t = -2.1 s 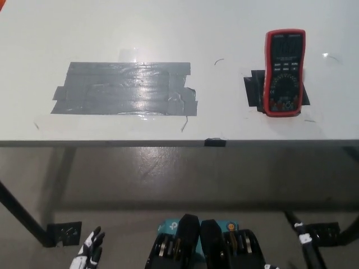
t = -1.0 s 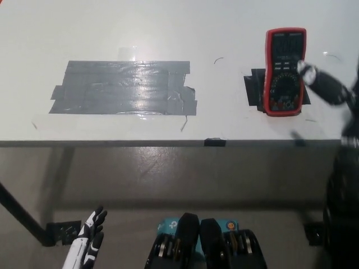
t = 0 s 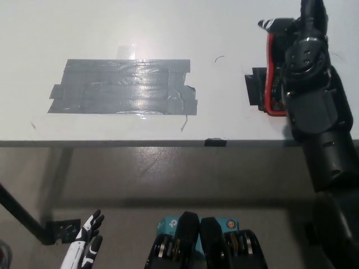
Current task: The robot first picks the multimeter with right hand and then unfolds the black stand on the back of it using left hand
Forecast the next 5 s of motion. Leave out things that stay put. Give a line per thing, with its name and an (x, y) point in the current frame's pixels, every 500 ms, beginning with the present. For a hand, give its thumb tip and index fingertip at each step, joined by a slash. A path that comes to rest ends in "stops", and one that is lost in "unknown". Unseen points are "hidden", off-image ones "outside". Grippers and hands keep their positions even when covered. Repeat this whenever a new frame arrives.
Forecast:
red multimeter: (287, 71) (287, 71) (289, 71) (288, 71) (286, 70) (285, 70) (286, 70) (281, 63) (268, 46) (265, 80) (277, 97)
left hand: (100, 236)/(99, 211) (102, 235)/(100, 210) (103, 232)/(103, 206) (105, 230)/(103, 205) (105, 226)/(104, 200) (106, 220)/(105, 193) (107, 214)/(106, 188) (108, 210)/(107, 183) (109, 208)/(108, 181) (115, 195)/(116, 158) (121, 176)/(125, 128)
right hand: (259, 24)/(305, 0) (257, 55)/(297, 3) (262, 54)/(305, 6) (262, 52)/(306, 10) (260, 51)/(304, 12) (263, 46)/(307, 14) (272, 37)/(313, 23) (278, 28)/(311, 25) (285, 10)/(312, 16) (292, 46)/(308, 58) (310, 64)/(313, 76)

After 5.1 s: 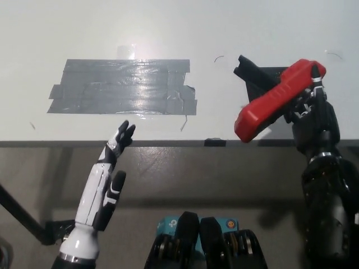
red multimeter: (279, 99) (275, 96) (263, 119) (261, 133) (263, 137) (266, 139) (270, 139) (274, 138) (280, 134) (287, 129) (290, 126)
left hand: (122, 172)/(127, 122) (122, 166)/(131, 93) (121, 191)/(140, 58) (98, 226)/(134, 40) (87, 224)/(125, 35) (109, 199)/(140, 28) (131, 212)/(162, 42) (143, 228)/(176, 59) (149, 229)/(179, 64) (140, 224)/(144, 50) (173, 247)/(181, 64)
right hand: (315, 66)/(314, 77) (320, 54)/(306, 56) (312, 61)/(266, 48) (314, 66)/(254, 47) (316, 69)/(256, 50) (318, 71)/(256, 50) (320, 69)/(256, 46) (325, 67)/(258, 42) (332, 63)/(263, 35) (341, 56)/(267, 24) (347, 52)/(269, 17)

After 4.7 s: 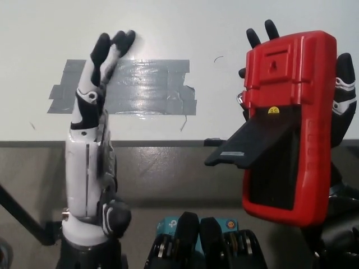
red multimeter: (289, 128) (291, 125) (297, 118) (308, 106) (334, 73) (334, 28) (301, 18) (279, 64) (277, 89) (275, 83) (265, 85)
left hand: (123, 216)/(105, 34) (206, 267)/(231, 85) (222, 268)/(270, 157) (222, 268)/(267, 158) (201, 268)/(236, 157) (185, 268)/(203, 158) (185, 268)/(190, 161) (187, 268)/(192, 161) (188, 268)/(191, 162) (186, 268)/(190, 161) (183, 268)/(187, 160)
right hand: (345, 54)/(269, 21) (348, 50)/(269, 15) (355, 45)/(270, 10) (358, 29)/(282, 3) (358, 9)/(317, 0) (353, 0)/(332, 0) (324, 0)/(313, 0) (287, 27)/(295, 32) (269, 49)/(291, 51) (255, 52)/(286, 31) (251, 76)/(271, 51)

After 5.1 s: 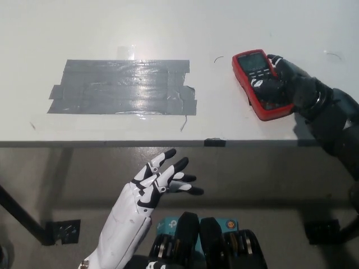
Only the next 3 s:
left hand: (183, 268)/(187, 159) (175, 262)/(175, 149) (163, 241)/(162, 142) (135, 198)/(128, 139) (105, 194)/(101, 158) (99, 195)/(98, 163) (99, 195)/(99, 163)
right hand: (251, 81)/(268, 57) (243, 52)/(257, 18) (228, 87)/(240, 41) (225, 163)/(236, 113) (239, 190)/(260, 145) (244, 185)/(267, 139) (246, 183)/(269, 138)

